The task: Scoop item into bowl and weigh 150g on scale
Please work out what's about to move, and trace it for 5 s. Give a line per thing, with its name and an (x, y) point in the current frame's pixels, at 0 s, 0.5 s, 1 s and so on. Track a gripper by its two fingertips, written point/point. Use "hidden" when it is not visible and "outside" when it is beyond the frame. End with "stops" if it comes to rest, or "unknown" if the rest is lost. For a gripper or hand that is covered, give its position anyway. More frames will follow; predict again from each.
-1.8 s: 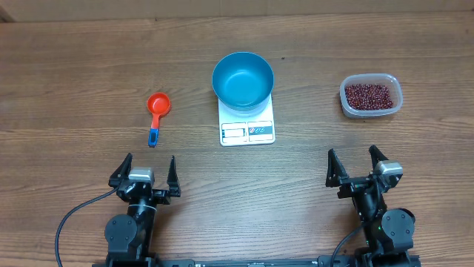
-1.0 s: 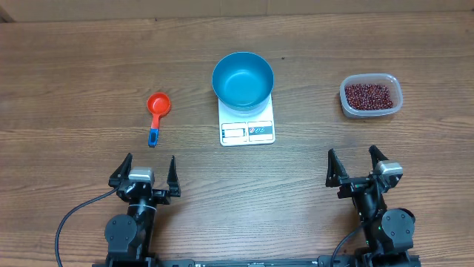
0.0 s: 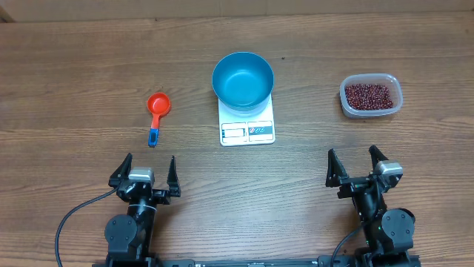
robot's left gripper: (132, 155)/(172, 158) (132, 155)/(172, 158) (132, 155)/(172, 158) (131, 155)/(172, 157) (134, 154)/(173, 157) (126, 153)/(168, 154) (125, 134)/(167, 135) (135, 106)/(176, 108) (124, 94)/(159, 88) (120, 96)/(156, 89) (118, 92)/(154, 84)

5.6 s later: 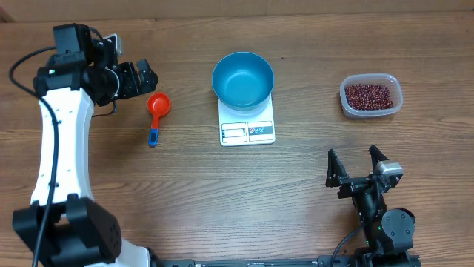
robot's left gripper: (124, 89)/(157, 78) (127, 89)/(159, 77) (125, 87)/(157, 75) (121, 78)/(154, 67) (113, 54)/(145, 45) (133, 80)/(155, 75) (142, 96)/(157, 95) (142, 99)/(157, 98) (150, 104)/(156, 103) stops

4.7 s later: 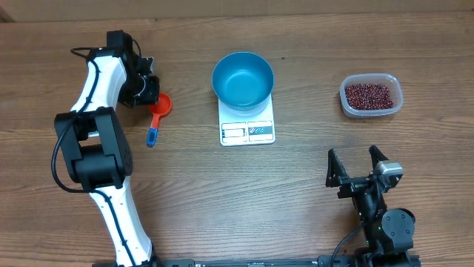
red scoop with blue handle tip: (157, 116) (162, 113) (161, 106) (165, 103) (206, 129) (225, 141) (241, 125) (256, 109) (261, 103) (263, 104) (261, 113)
robot's left gripper: (151, 101)/(157, 101) (154, 104)/(154, 104) (148, 99)/(148, 98) (141, 108)/(141, 108) (189, 131)/(190, 131) (204, 145)/(205, 145) (220, 129)/(220, 129) (240, 110)/(240, 110) (250, 99)/(250, 99) (248, 108)/(248, 108) (244, 118)/(244, 118)
robot's right gripper: (332, 151)/(369, 147) (332, 151)/(369, 147) (332, 151)/(369, 147) (332, 151)/(369, 147) (332, 151)/(369, 147) (330, 152)/(365, 147) (308, 168)/(330, 152) (298, 146)/(315, 131) (283, 118)/(297, 115) (281, 113)/(289, 113) (266, 122)/(273, 122)

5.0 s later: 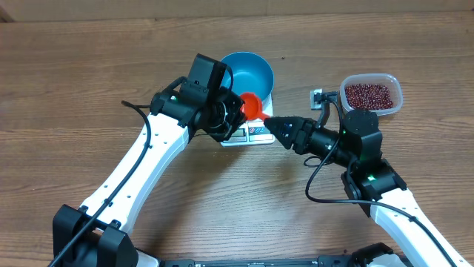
red scoop with blue handle tip: (261, 113) (261, 115) (261, 114) (261, 113) (261, 113) (277, 121) (311, 115) (328, 109) stops
robot's left gripper: (244, 118)/(244, 118) (243, 120)/(244, 120) (244, 119)/(244, 118) (244, 119)/(244, 118) (240, 124)/(248, 111) (211, 97)/(226, 91) (231, 111)/(232, 111) (241, 136)/(241, 136) (252, 137)/(252, 137) (254, 133)/(254, 133) (255, 133)/(255, 133)
robot's right gripper: (266, 122)/(273, 122) (268, 125)/(271, 125) (269, 122)/(271, 122) (270, 121)/(271, 121) (271, 121)/(271, 121) (288, 129)/(288, 129) (323, 111)/(323, 111) (332, 113)/(332, 113) stops

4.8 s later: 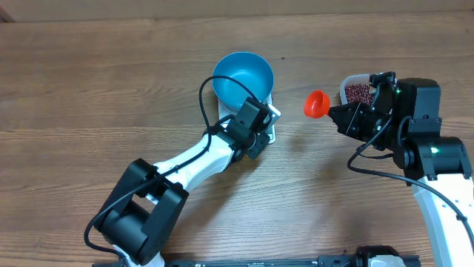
red scoop with blue handle tip: (328, 109) (328, 109) (328, 109) (328, 110) (328, 111) (328, 111) (328, 111) (328, 111) (328, 113) (328, 118) (328, 119)
robot's left gripper: (255, 133)/(255, 133) (254, 131)/(254, 131) (254, 128)/(254, 128) (252, 127)/(253, 127) (252, 128)/(252, 128) (252, 128)/(252, 128) (254, 118)/(254, 119) (256, 113)/(256, 114) (251, 124)/(252, 124) (252, 131)/(252, 131) (254, 138)/(254, 138)

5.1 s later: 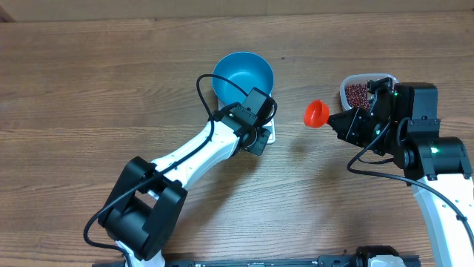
robot's left gripper: (253, 139)/(253, 139) (254, 133)/(254, 133) (252, 130)/(252, 130) (253, 129)/(253, 129) (251, 128)/(251, 128) (252, 129)/(252, 129) (253, 129)/(253, 129) (252, 130)/(252, 130) (263, 109)/(263, 109) (239, 98)/(239, 98) (225, 106)/(225, 106)

